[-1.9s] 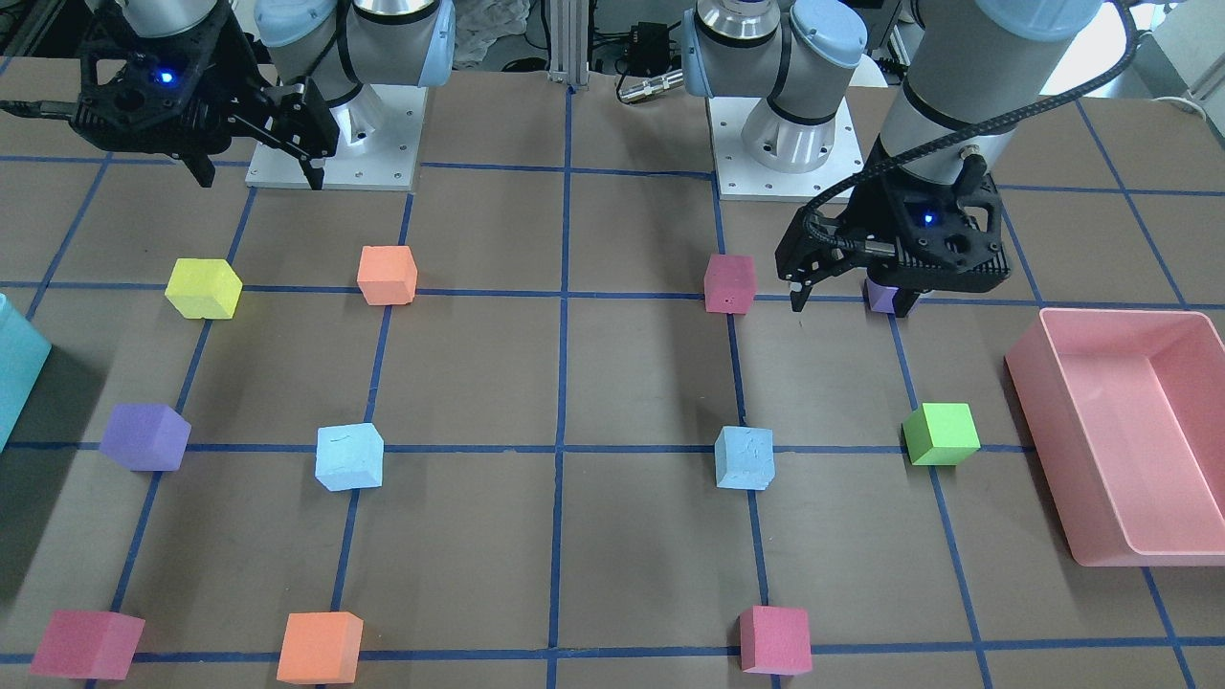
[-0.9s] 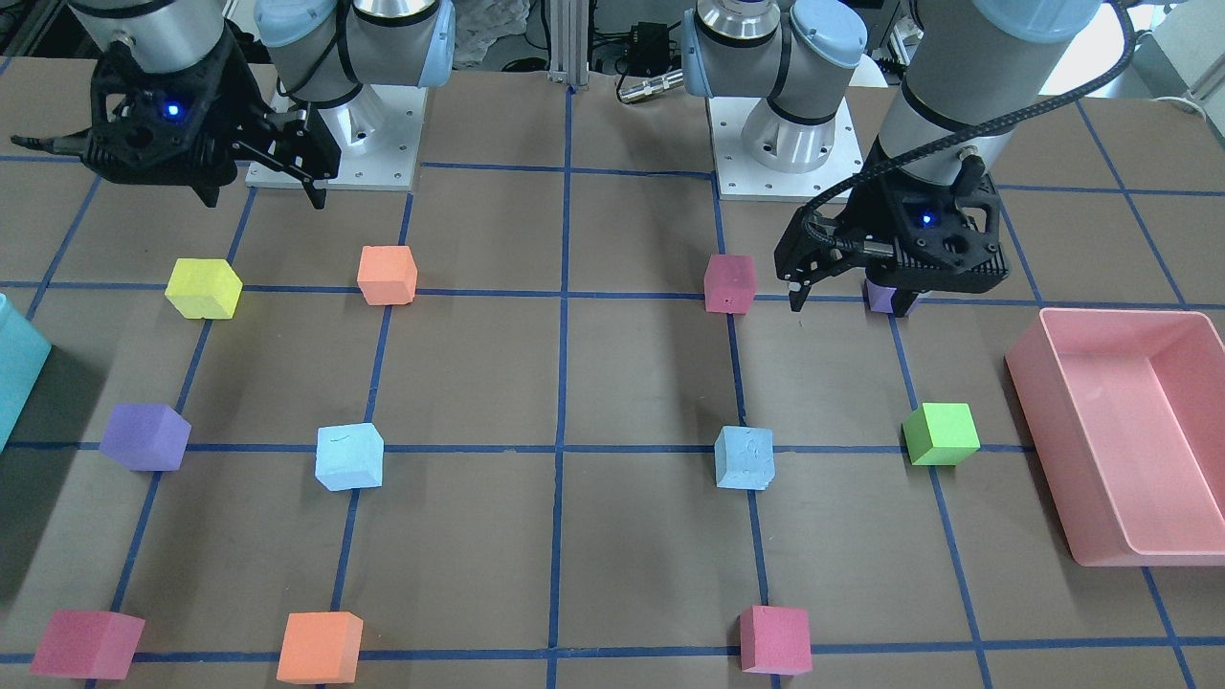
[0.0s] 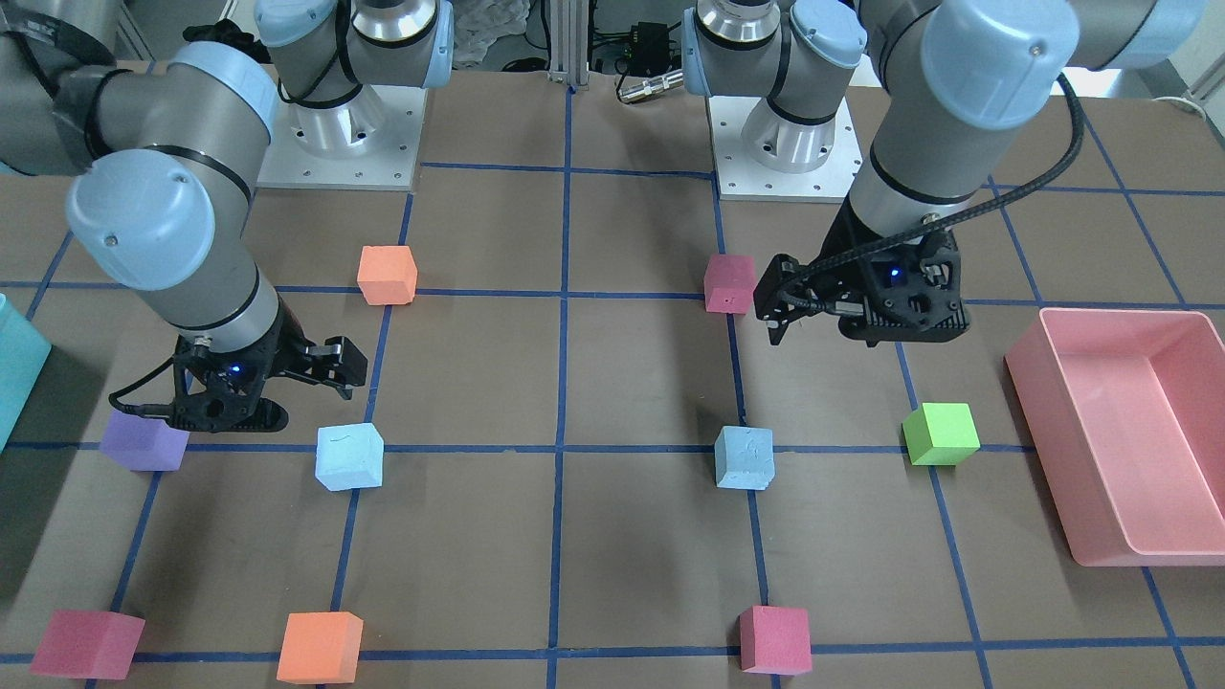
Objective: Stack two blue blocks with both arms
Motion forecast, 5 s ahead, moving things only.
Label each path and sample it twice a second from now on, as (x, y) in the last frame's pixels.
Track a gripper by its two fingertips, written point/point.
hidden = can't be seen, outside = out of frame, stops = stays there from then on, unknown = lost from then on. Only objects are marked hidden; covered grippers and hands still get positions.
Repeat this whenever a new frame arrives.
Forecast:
light blue block: (348, 455) (350, 457) (351, 458) (355, 458) (385, 450) (441, 426) (499, 401) (553, 377) stops
light blue block: (745, 457) (745, 457) (745, 457) (745, 458) (746, 463) (755, 466) (764, 468) (773, 470) (764, 459) (711, 428) (659, 397)
robot's left gripper: (863, 338)/(776, 336) (815, 387)/(737, 383) (792, 447)/(721, 441) (781, 462)/(714, 456) (768, 469)/(727, 466) (781, 474)/(743, 472) (789, 476)/(750, 473) (791, 473)/(751, 471) (791, 465)/(751, 462) (788, 445)/(747, 442) (721, 411)/(680, 409)
robot's right gripper: (345, 392)/(261, 391) (365, 438)/(287, 439) (376, 449)/(302, 450) (391, 452)/(326, 454) (405, 444)/(360, 444) (515, 398)/(471, 394) (560, 374)/(520, 372) (573, 369)/(535, 368) (587, 368)/(526, 368) (577, 378)/(508, 378) (477, 384)/(397, 380)

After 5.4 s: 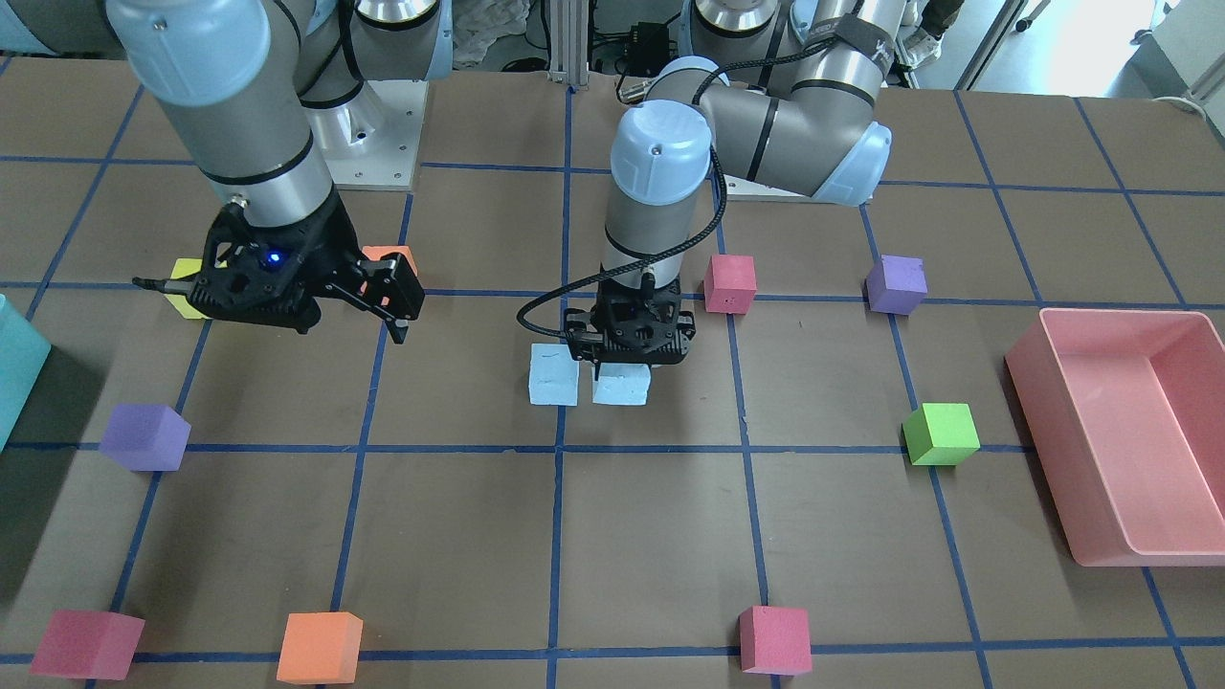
light blue block: (622, 375) (599, 367) (576, 359) (555, 352) stops
robot's left gripper: (644, 380)/(604, 379) (598, 350)/(559, 351) (579, 345)/(541, 346) (574, 354)/(535, 354) (574, 359)/(535, 358) (573, 361)/(535, 361) (589, 355)/(519, 354) (637, 344)/(561, 341) (829, 297)/(738, 291) (908, 278)/(812, 275) (906, 289)/(811, 286)
robot's right gripper: (402, 340)/(315, 331) (355, 306)/(261, 298) (328, 286)/(233, 275) (329, 267)/(234, 256) (328, 258)/(231, 250) (314, 257)/(215, 246) (313, 256)/(215, 245) (313, 252)/(214, 241) (322, 239)/(225, 230) (348, 231)/(255, 226) (355, 229)/(262, 227)

